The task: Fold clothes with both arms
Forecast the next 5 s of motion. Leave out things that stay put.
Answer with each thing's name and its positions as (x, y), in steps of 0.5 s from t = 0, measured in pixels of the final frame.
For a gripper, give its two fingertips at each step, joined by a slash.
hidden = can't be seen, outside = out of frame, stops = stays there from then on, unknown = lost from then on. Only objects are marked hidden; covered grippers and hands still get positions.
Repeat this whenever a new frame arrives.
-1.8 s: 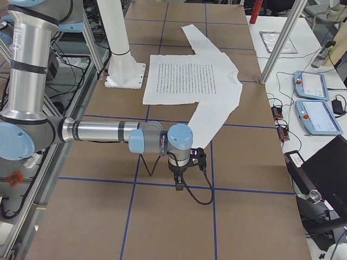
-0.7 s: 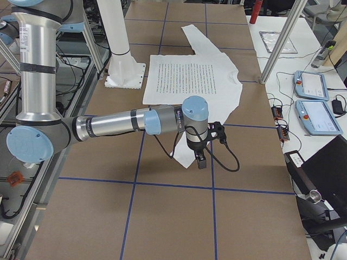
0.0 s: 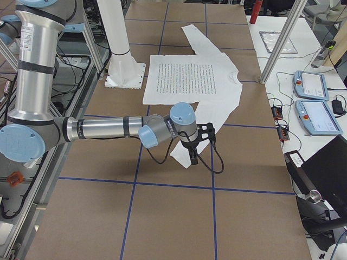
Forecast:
white long-sleeved shirt with text: (198, 87) (198, 87) (198, 87) (198, 87) (198, 87) (198, 87) (198, 86) (198, 83) (198, 80) (197, 77) (196, 76)
robot's right gripper: (194, 145)/(197, 162) (184, 144)/(184, 160) (180, 146)/(179, 159) (177, 149)/(176, 160) (176, 151)/(176, 161) (176, 155)/(176, 155) (183, 145)/(183, 146) (207, 116)/(207, 117) (221, 81)/(221, 82) (224, 58)/(224, 58) (215, 51)/(215, 51)

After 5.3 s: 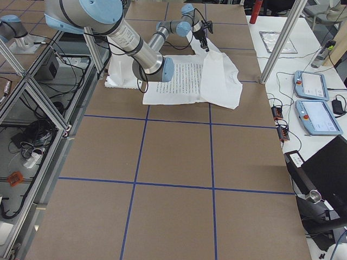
robot's left gripper: outside outside outside outside/(199, 1) (199, 12)/(196, 17) (192, 19)/(189, 24) (186, 24)/(183, 28) (185, 26)/(182, 30) (183, 29)/(183, 29) (187, 27)/(187, 27) (202, 25)/(202, 25)
robot's right gripper: (208, 51)/(208, 51) (206, 49)/(205, 54) (218, 49)/(216, 57) (231, 63)/(232, 73) (238, 87)/(242, 99) (233, 103)/(238, 117) (231, 105)/(236, 119) (230, 105)/(236, 119) stops

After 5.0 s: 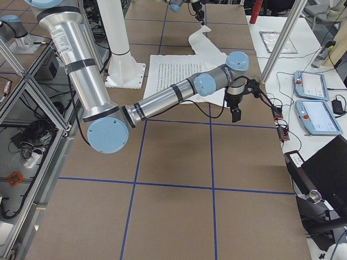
robot's left gripper: (203, 26)/(203, 26) (214, 29)/(214, 29) (217, 38)/(217, 38) (215, 52)/(215, 52) (200, 69)/(200, 69) (194, 80)/(193, 80) (198, 72)/(196, 75) (208, 47)/(203, 51) (213, 27)/(206, 32) (213, 24)/(206, 29) (213, 24)/(206, 28)
robot's right gripper: (229, 107)/(234, 121) (228, 109)/(233, 123) (227, 110)/(232, 124) (227, 110)/(232, 124) (226, 110)/(231, 124) (225, 111)/(230, 125) (225, 107)/(230, 120) (222, 92)/(226, 104) (210, 81)/(210, 91) (206, 78)/(206, 85) (205, 79)/(204, 85)

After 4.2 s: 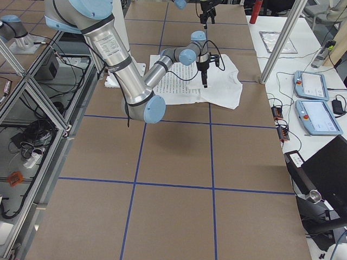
robot's left gripper: (213, 25)/(206, 29) (213, 24)/(206, 29) (213, 24)/(205, 28) (212, 24)/(205, 28) (212, 23)/(205, 28) (211, 23)/(204, 28) (211, 24)/(204, 28) (211, 24)/(204, 28) (211, 24)/(204, 29) (208, 23)/(202, 27) (187, 29)/(184, 32)
robot's right gripper: (206, 79)/(206, 87) (206, 79)/(206, 85) (203, 81)/(203, 86) (203, 81)/(203, 86) (204, 81)/(204, 86) (204, 82)/(204, 87) (204, 85)/(205, 89) (206, 93)/(209, 96) (214, 95)/(219, 99) (207, 86)/(211, 93) (186, 81)/(186, 91)

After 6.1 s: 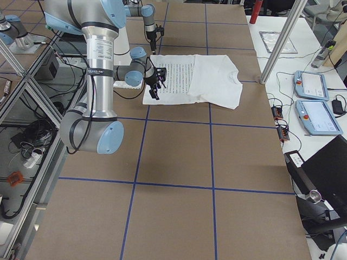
robot's left gripper: (155, 50)/(155, 55) (154, 53)/(153, 57) (151, 54)/(151, 58) (151, 56)/(151, 58) (151, 56)/(151, 56) (152, 53)/(152, 54) (155, 52)/(155, 53) stops
robot's right gripper: (160, 89)/(158, 99) (159, 89)/(158, 99) (159, 89)/(157, 100) (159, 90)/(157, 100) (158, 90)/(157, 100) (153, 91)/(151, 101) (149, 95)/(147, 101) (147, 98)/(145, 104) stops

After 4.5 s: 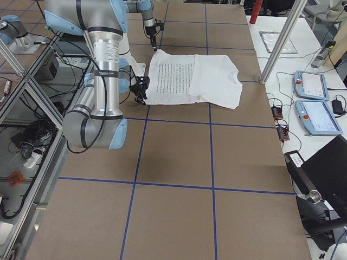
white long-sleeved shirt with text: (193, 80) (191, 79) (190, 78) (191, 78) (194, 79) (197, 81) (199, 82) stops
robot's left gripper: (156, 52)/(156, 52) (156, 52)/(156, 52) (155, 47)/(155, 47) (147, 28)/(147, 28) (166, 31)/(166, 31) (190, 31)/(190, 31) (202, 37)/(202, 37) (210, 50)/(210, 50) (213, 54)/(213, 55) (213, 54)/(213, 55) (211, 48)/(210, 52)
robot's right gripper: (146, 99)/(145, 104) (146, 100)/(146, 103) (146, 98)/(146, 98) (139, 80)/(139, 81) (157, 74)/(156, 74) (181, 72)/(181, 72) (201, 75)/(201, 75) (214, 86)/(214, 86) (218, 94)/(218, 94) (219, 97)/(219, 97) (220, 91)/(220, 97)

